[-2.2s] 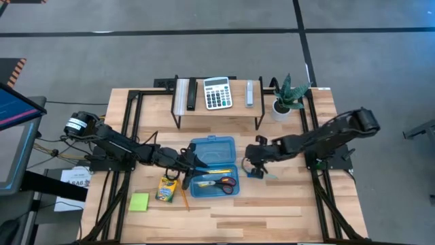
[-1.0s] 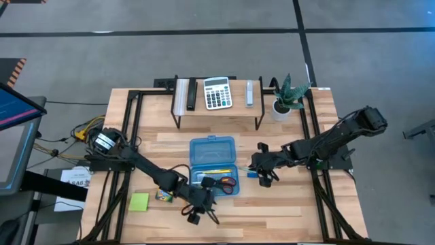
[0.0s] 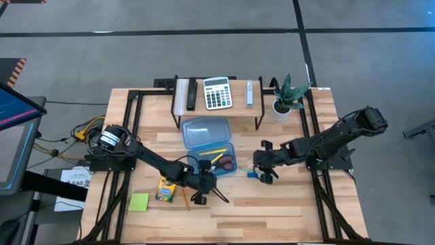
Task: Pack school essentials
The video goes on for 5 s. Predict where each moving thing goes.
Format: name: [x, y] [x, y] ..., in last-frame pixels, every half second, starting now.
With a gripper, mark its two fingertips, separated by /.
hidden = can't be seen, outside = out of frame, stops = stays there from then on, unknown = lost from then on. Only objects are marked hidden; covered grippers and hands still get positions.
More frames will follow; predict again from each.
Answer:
teal pencil: [254, 172] [254, 172] [257, 175] hidden [253, 180] [254, 179] [252, 179] [251, 180] [251, 186] [250, 193] [250, 197]
small blue eraser: [252, 175] [252, 175] [252, 175] hidden [252, 184] stops
robot's left gripper: [214, 182]/[214, 186] [216, 182]/[215, 187] [221, 191]/[220, 196] [231, 193]/[230, 201] [240, 181]/[240, 190] [237, 179]/[238, 188] [234, 177]/[235, 185] [231, 179]/[232, 184] [230, 185]/[230, 185] [232, 189]/[232, 189] [233, 188]/[233, 188]
robot's right gripper: [254, 167]/[254, 164] [256, 167]/[256, 165] [253, 172]/[253, 170] [245, 186]/[245, 183] [260, 176]/[260, 173] [270, 181]/[271, 178] [267, 182]/[267, 179] [264, 183]/[264, 181] [263, 184]/[263, 182] [262, 184]/[262, 182] [258, 176]/[257, 174]

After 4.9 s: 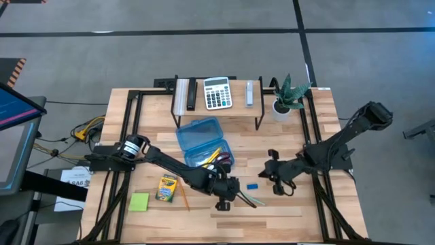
teal pencil: [250, 197] [250, 197] [250, 196] [249, 195] [249, 195] [248, 195] [241, 191] [227, 175] [213, 167] stops
robot's left gripper: [233, 188]/[233, 188] [229, 189]/[229, 192] [232, 185]/[229, 193] [230, 186]/[229, 193] [228, 192]/[228, 193] [228, 192]/[228, 192] [223, 188]/[223, 188] [209, 173]/[209, 173] [195, 165]/[195, 165] [193, 165]/[193, 168] [207, 171]/[208, 176]
robot's right gripper: [259, 177]/[259, 175] [260, 189]/[260, 187] [260, 205]/[259, 197] [266, 204]/[265, 194] [266, 197]/[265, 194] [263, 197]/[263, 197] [255, 190]/[255, 190] [244, 161]/[244, 161] [244, 157]/[244, 157] [243, 160]/[243, 159] [257, 181]/[257, 179]

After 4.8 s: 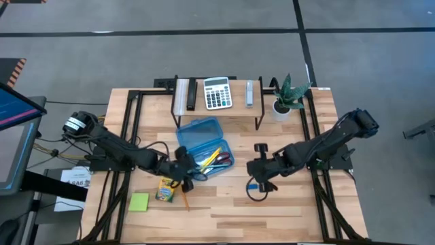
small blue eraser: [252, 186] [252, 186] [252, 186] [252, 187] [250, 183] [249, 177] stops
robot's left gripper: [200, 167]/[202, 173] [213, 173]/[213, 179] [226, 182]/[226, 188] [228, 182]/[227, 189] stops
robot's right gripper: [251, 171]/[251, 169] [262, 187]/[261, 184] [257, 192]/[255, 181] [256, 188]/[256, 182] [254, 185]/[254, 184] [250, 180]/[250, 180] [249, 179]/[249, 175] [246, 175]/[243, 168] [246, 179]/[244, 172] stops

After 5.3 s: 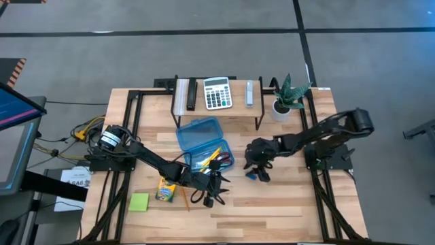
small blue eraser: [251, 176] [251, 176] [251, 176] [250, 177] [250, 179] [249, 179] [241, 169] [220, 159] [212, 158] stops
robot's left gripper: [230, 182]/[229, 190] [231, 183]/[230, 190] [232, 179]/[231, 186] [233, 177]/[232, 184] [234, 177]/[232, 184] [234, 177]/[232, 184] [226, 175]/[225, 181] [205, 177]/[205, 180] [189, 183]/[189, 183] [187, 190]/[187, 190] [194, 197]/[193, 201]
robot's right gripper: [246, 176]/[244, 169] [254, 178]/[253, 171] [254, 178]/[254, 171] [250, 176]/[251, 169] [248, 182]/[249, 175] [249, 183]/[249, 178] [240, 173]/[240, 172] [219, 159]/[219, 158] [210, 163]/[210, 155] [211, 169]/[209, 159] [209, 167]/[208, 158]

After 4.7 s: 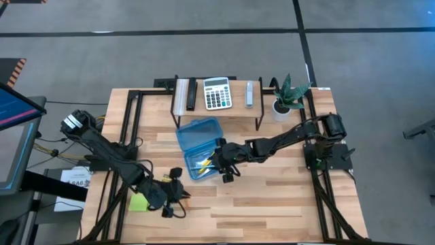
orange pencil: [183, 192] [183, 192] [183, 192] [183, 192] [183, 192] [183, 192] [183, 192] hidden hidden hidden [209, 157]
yellow crayon box: [167, 189] [167, 189] [168, 189] [168, 189] [168, 189] [168, 189] [162, 194] [154, 200] stops
robot's left gripper: [191, 196]/[191, 197] [196, 197]/[194, 204] [194, 194]/[191, 202] [191, 198]/[188, 205] [192, 205]/[187, 212] [189, 205]/[184, 211] [187, 205]/[185, 208] [188, 206]/[188, 206] [190, 201]/[190, 201] [204, 181]/[204, 181] [226, 155]/[226, 155]
robot's right gripper: [209, 168]/[208, 159] [209, 166]/[207, 158] [209, 168]/[208, 160] [213, 166]/[211, 158] [213, 167]/[212, 159] [213, 167]/[212, 159] [214, 167]/[212, 159] [214, 167]/[212, 159] [214, 166]/[213, 159] [227, 155]/[227, 148] [245, 139]/[247, 133]

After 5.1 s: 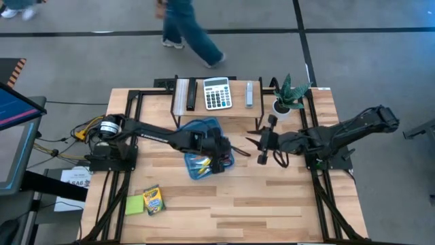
yellow crayon box: [154, 200] [154, 200] [154, 200] [154, 200] [154, 200] [154, 200] [154, 200] [161, 198] [164, 198] stops
robot's left gripper: [227, 153]/[227, 153] [228, 155]/[228, 156] [224, 151]/[225, 157] [218, 158]/[218, 162] [190, 169]/[191, 172] [154, 188]/[155, 190] [145, 200]/[145, 201] [149, 200]/[149, 201] [155, 193]/[155, 193] [135, 204]/[136, 205] [142, 198]/[143, 202]

